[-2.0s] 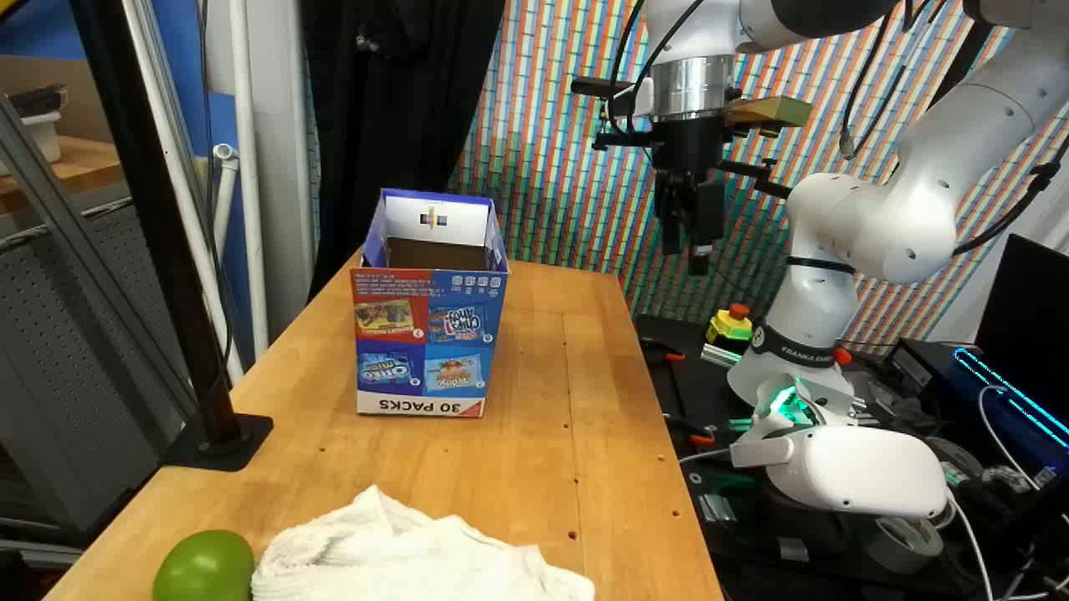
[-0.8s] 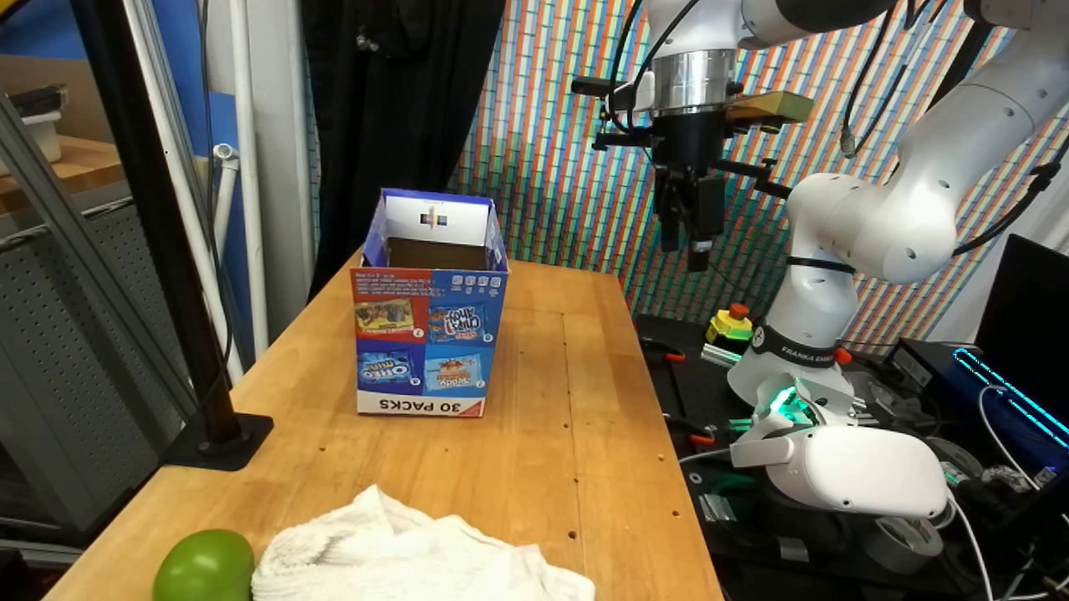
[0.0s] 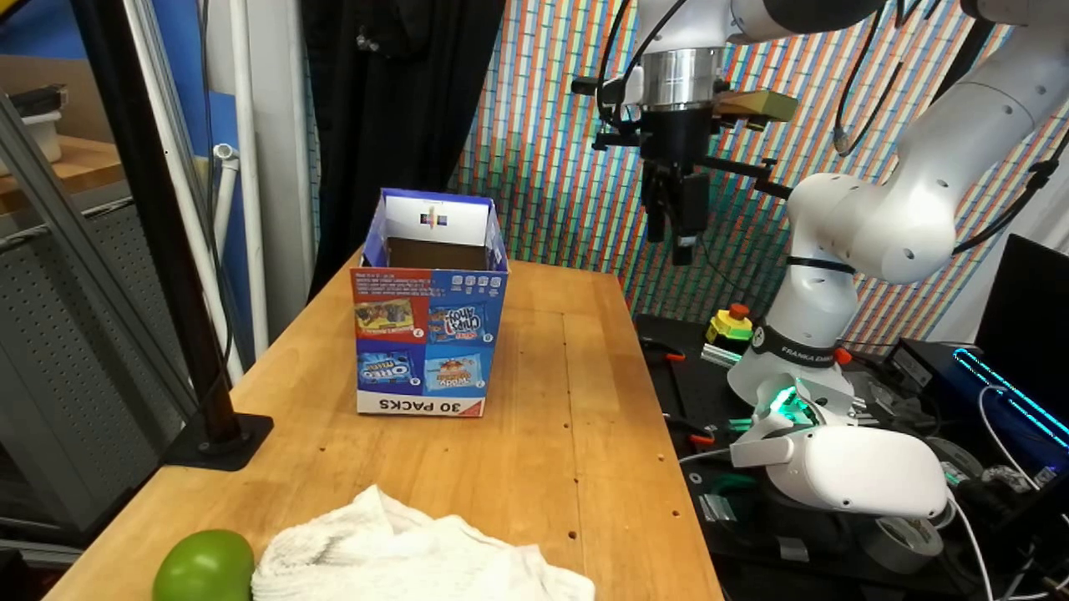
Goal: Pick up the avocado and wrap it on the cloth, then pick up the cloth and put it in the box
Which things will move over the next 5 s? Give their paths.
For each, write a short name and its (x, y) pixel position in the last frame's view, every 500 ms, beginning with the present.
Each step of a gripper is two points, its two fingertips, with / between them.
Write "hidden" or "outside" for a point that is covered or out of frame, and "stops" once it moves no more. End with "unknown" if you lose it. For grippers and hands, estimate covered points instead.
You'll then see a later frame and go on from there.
blue cardboard snack box: (429, 304) (429, 304) (429, 304) (429, 304) (429, 304) (429, 304) (434, 302) (453, 294) (467, 281) stops
gripper: (653, 241)/(677, 263) (599, 196)/(617, 216) (544, 167)/(558, 187) (495, 160)/(505, 178) (463, 160)/(470, 177) (457, 177)/(462, 194) (461, 198)/(465, 210) (470, 208)/(470, 210) (489, 188)/(489, 191) (498, 179)/(497, 188) (481, 150)/(495, 172)

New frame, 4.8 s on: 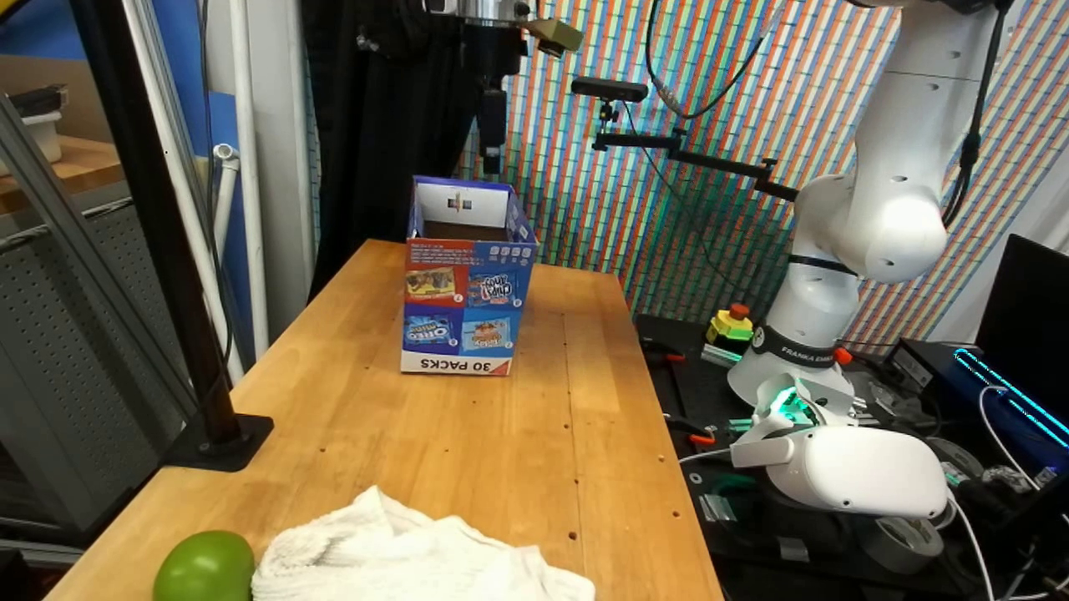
gripper: (486, 156)/(491, 172) (484, 181)/(513, 212) (507, 279)/(564, 322) (519, 352)/(582, 391) (538, 423)/(611, 457) (541, 457)/(626, 483) (533, 465)/(617, 490) (484, 478)/(559, 507) (494, 529)/(567, 573) (536, 583)/outside (541, 581)/(558, 596)

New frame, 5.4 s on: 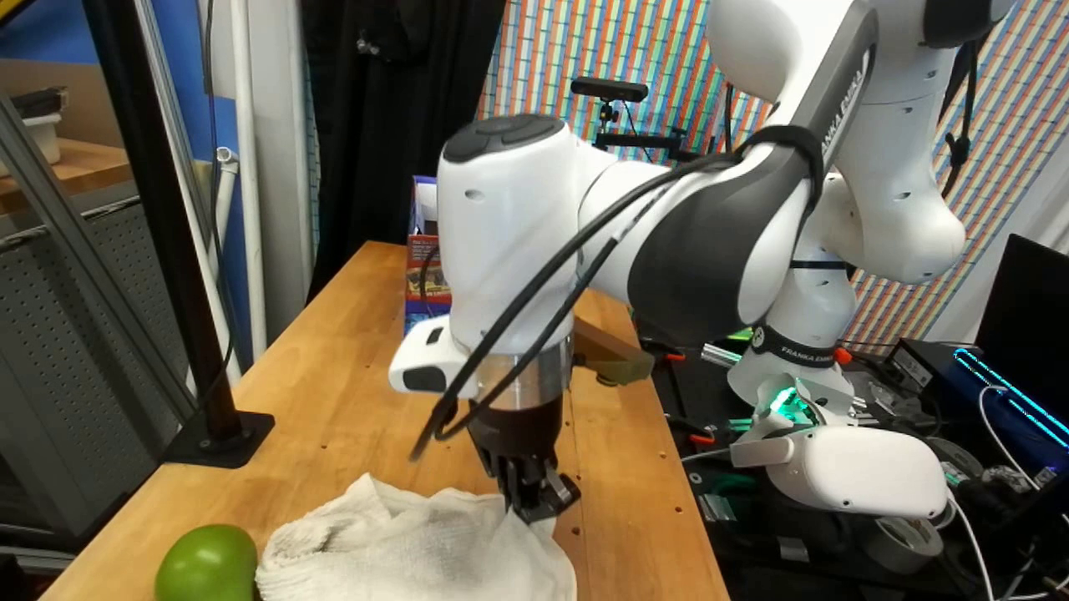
white cloth: (418, 558) (427, 455) (441, 326) (506, 313) (562, 337) (590, 362) (562, 391) (534, 422) (533, 442) (533, 456) (533, 456)
green avocado: (205, 573) (195, 578) (194, 578) (222, 568) (249, 561) (278, 556) (294, 554) (298, 554) (304, 554) stops
gripper: (516, 512)/(522, 518) (472, 313)/(475, 319) (491, 200)/(494, 205) (538, 125)/(541, 132) (606, 160)/(611, 168) (654, 172)/(660, 181) (603, 234)/(607, 241) (542, 275)/(554, 304) (549, 280)/(577, 336) (593, 351)/(640, 412) (586, 386)/(641, 439)

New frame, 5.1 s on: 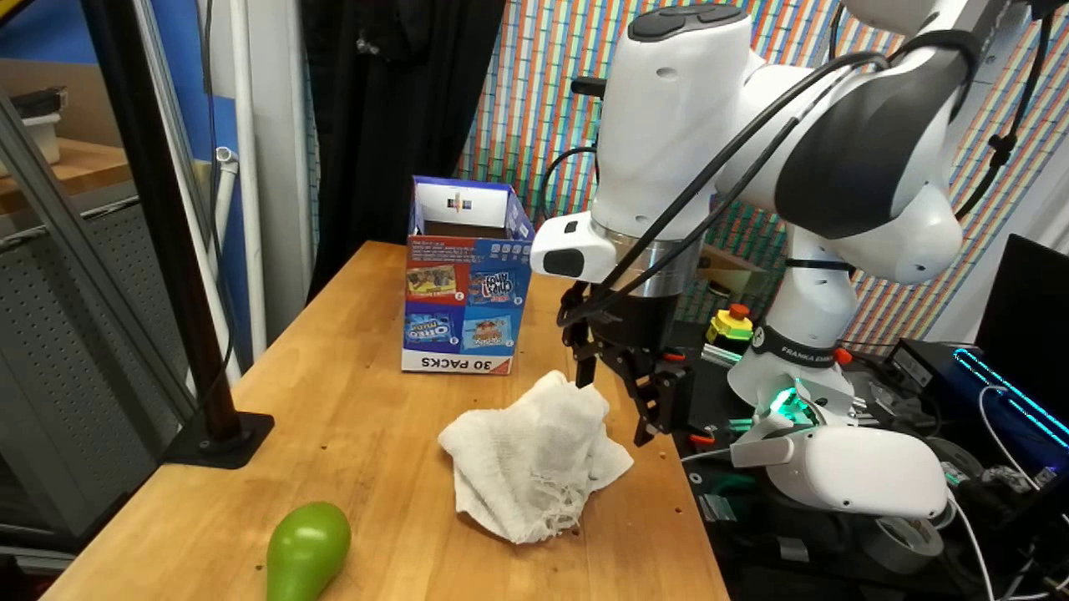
white cloth: (533, 456) (533, 456) (533, 456) (533, 456) (533, 456) (533, 456) (533, 456) (529, 453) (509, 409) (496, 381) (498, 391)
gripper: (584, 385)/(639, 437) (572, 384)/(626, 427) (583, 402)/(637, 440) (573, 401)/(625, 442) (547, 385)/(599, 429) (544, 387)/(593, 432) (548, 395)/(573, 420) (550, 386)/(554, 391) (515, 291)/(519, 297) (505, 269)/(509, 275) (531, 300)/(536, 307)

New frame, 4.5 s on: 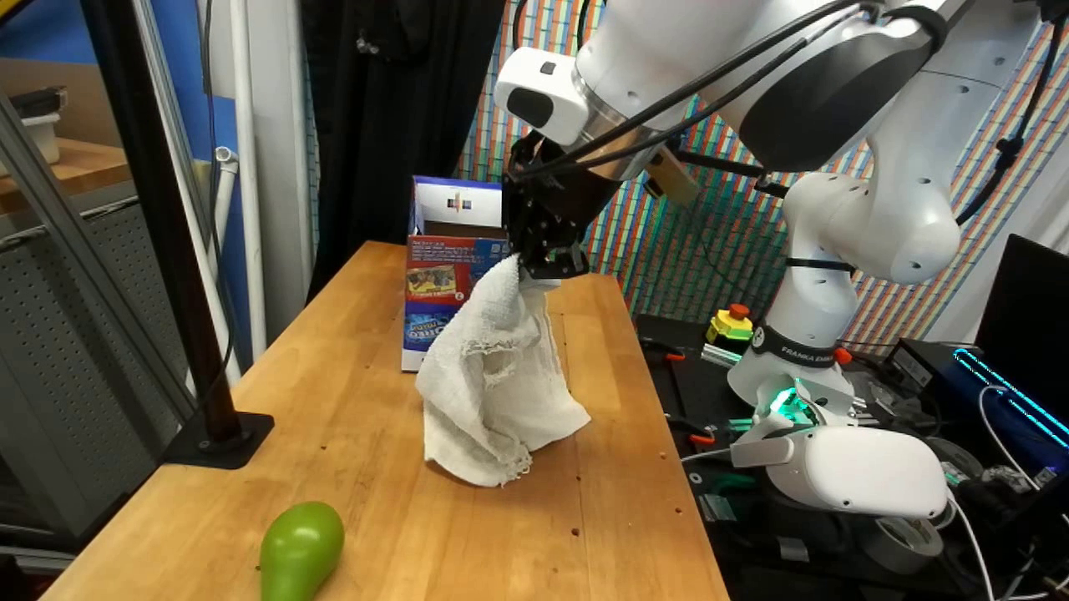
white cloth: (496, 381) (503, 394) (590, 444) (675, 455) (683, 487) (626, 513) (579, 508) (548, 503) (520, 501) (499, 494) (490, 488)
gripper: (506, 271)/(510, 277) (535, 303)/(540, 309) (640, 323)/(647, 330) (744, 296)/(753, 305) (748, 358)/(758, 366) (667, 416)/(676, 422) (557, 395)/(564, 400) (495, 399)/(501, 403) (443, 415)/(448, 420) (409, 416)/(413, 422) (398, 393)/(412, 428)

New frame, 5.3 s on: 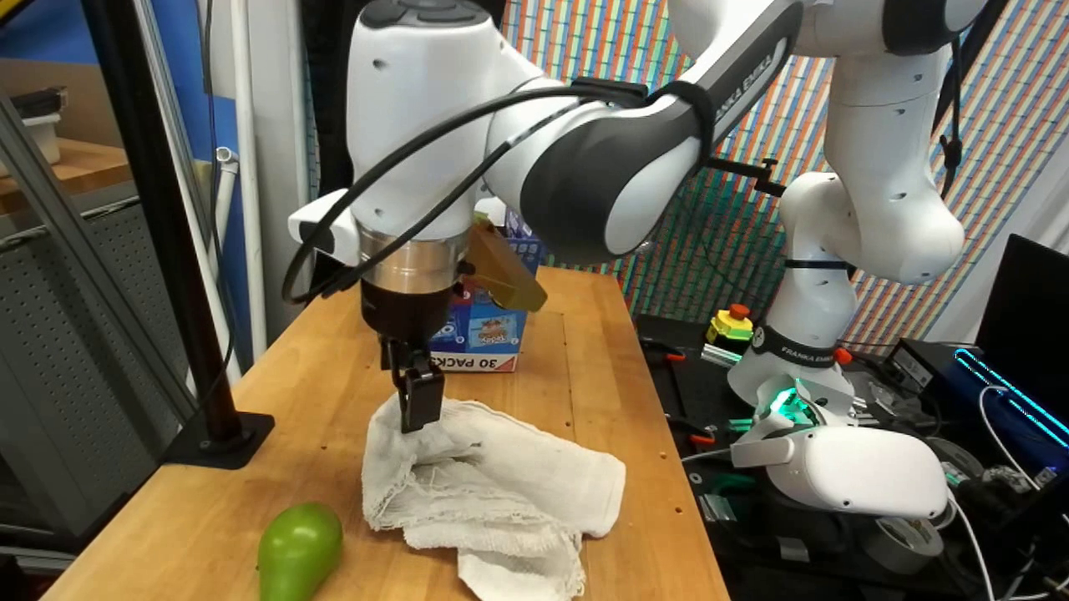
green avocado: (299, 554) (299, 554) (300, 554) (299, 554) (296, 555) (294, 556) (289, 553) (283, 549) (287, 471) (360, 375) (488, 350)
gripper: (389, 368)/(410, 425) (386, 384)/(424, 462) (349, 403)/(388, 477) (311, 439)/(349, 510) (288, 484)/(334, 555) (292, 503)/(344, 565) (303, 526)/(342, 572) (302, 522)/(340, 567) (292, 441)/(325, 488) (371, 343)/(398, 387) (486, 319)/(513, 362)

